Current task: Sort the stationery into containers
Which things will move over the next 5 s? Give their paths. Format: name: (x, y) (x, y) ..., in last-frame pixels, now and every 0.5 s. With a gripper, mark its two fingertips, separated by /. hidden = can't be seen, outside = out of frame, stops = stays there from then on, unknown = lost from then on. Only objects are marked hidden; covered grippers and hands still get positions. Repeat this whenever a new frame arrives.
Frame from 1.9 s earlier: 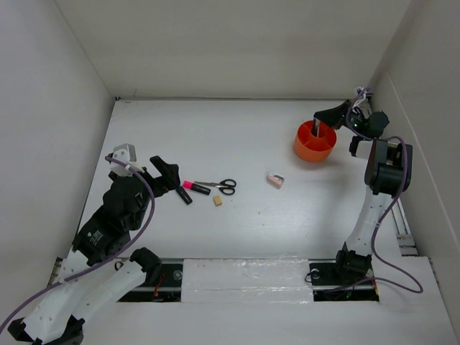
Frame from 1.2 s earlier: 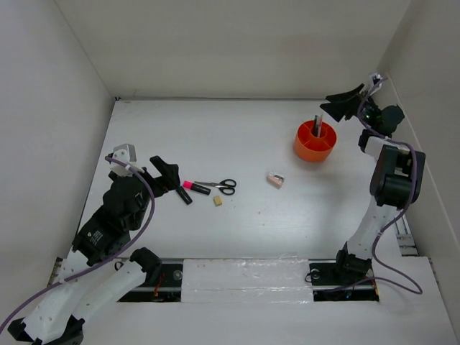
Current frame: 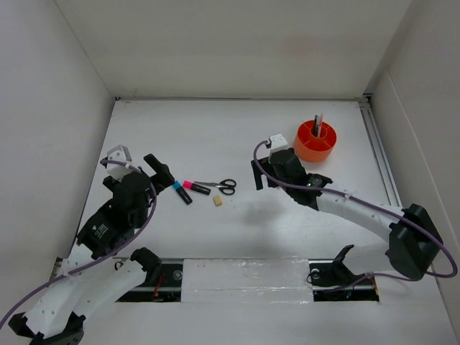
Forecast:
small pink stapler: (275, 180) (275, 180) (275, 180) (275, 180) hidden (277, 170) hidden hidden hidden hidden hidden
robot's left gripper: (139, 179)/(166, 165) (147, 176)/(175, 166) stops
robot's right gripper: (257, 175)/(280, 167) (269, 174)/(289, 165) (271, 184)/(288, 176) (268, 183)/(284, 175) (273, 183)/(279, 180) (279, 166)/(285, 163) (328, 136)/(336, 138) (343, 130)/(350, 132) (337, 131)/(344, 133) (333, 134)/(340, 136) (330, 134)/(337, 135)

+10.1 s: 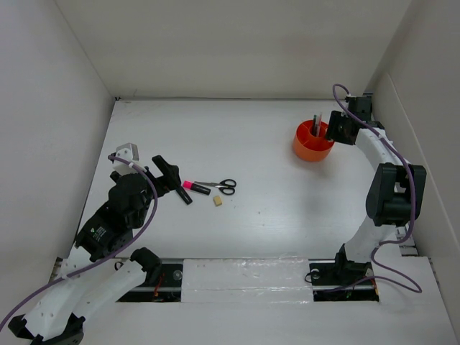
robot's left gripper: (149, 175)/(177, 166) (149, 175)/(177, 166) (149, 175)/(177, 166) (148, 175)/(176, 166) (133, 182)/(160, 167) (130, 183)/(156, 166) (133, 181)/(159, 165) stops
robot's right gripper: (325, 137)/(338, 140) (325, 137)/(338, 140) (326, 133)/(342, 137) (298, 123)/(321, 122) (241, 168)/(258, 158) (215, 204)/(225, 197) (208, 198)/(219, 192) (214, 200)/(223, 195) (214, 201)/(222, 197) (216, 199)/(221, 197) (296, 115)/(301, 116)

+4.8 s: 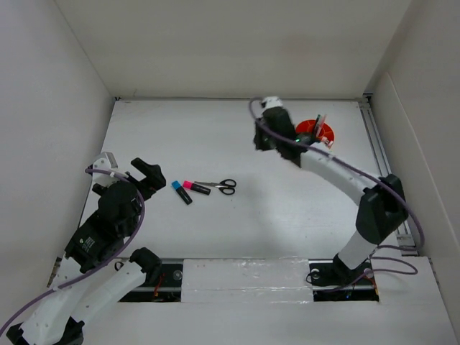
robot's left gripper: (131, 180)/(158, 165) (136, 178)/(162, 164) (138, 177)/(165, 164) (141, 177)/(169, 165) stops
robot's right gripper: (256, 141)/(261, 140) (324, 104)/(329, 104) (333, 98)/(337, 98) (331, 104)/(335, 104) (325, 122)/(329, 122) (326, 123)/(329, 124) (326, 123)/(329, 123) (323, 125)/(327, 126) (322, 125)/(328, 126) (327, 116)/(337, 118) (298, 100)/(321, 98)

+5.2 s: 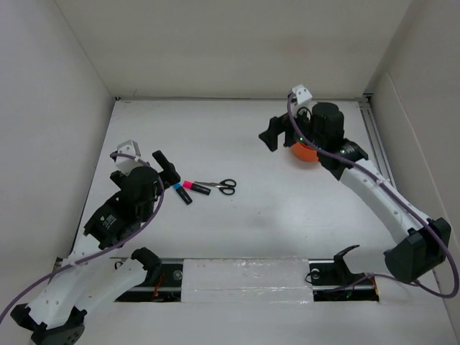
black highlighter with blue cap: (182, 193) (182, 193) (182, 193) (182, 193) (182, 193) (181, 194) (181, 187) (189, 176) (197, 176) (203, 176) (226, 157)
robot's left gripper: (144, 177)/(172, 164) (171, 183)/(194, 169) (163, 189)/(183, 172) (161, 195)/(178, 180) (166, 193)/(175, 185) (169, 189)/(173, 185) (172, 184)/(175, 181) (180, 161)/(185, 159) (190, 158)/(194, 157) (193, 159)/(197, 158) (170, 152)/(193, 145)
robot's right gripper: (261, 134)/(281, 123) (259, 171)/(279, 156) (259, 182)/(278, 167) (255, 189)/(273, 174) (253, 192)/(271, 176) (254, 192)/(272, 176) (248, 197)/(263, 179) (221, 192)/(233, 178) (187, 179)/(198, 169) (190, 173)/(193, 171) (208, 161)/(211, 159)

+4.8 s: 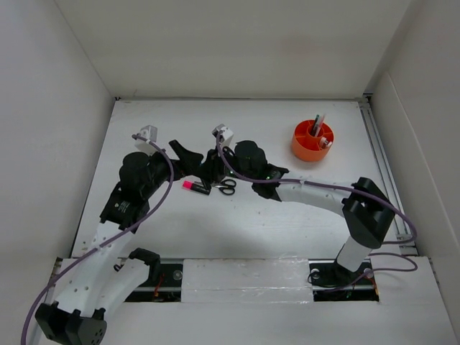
black highlighter with blue cap: (203, 175) (265, 125) (310, 106) (310, 103) (308, 108) (306, 110) hidden hidden hidden hidden hidden
robot's left gripper: (180, 160)/(201, 155) (146, 162)/(172, 149) (147, 166)/(174, 156) (153, 166)/(179, 158) (156, 166)/(182, 158) stops
robot's right gripper: (193, 171)/(196, 169) (258, 122)/(262, 121) (307, 100)/(312, 100) (304, 98)/(309, 98) (302, 103)/(307, 103) (300, 105)/(304, 104) (301, 107)/(305, 106) (299, 111)/(303, 112) (308, 113)/(313, 114) (307, 110)/(311, 111) (305, 117)/(310, 118)

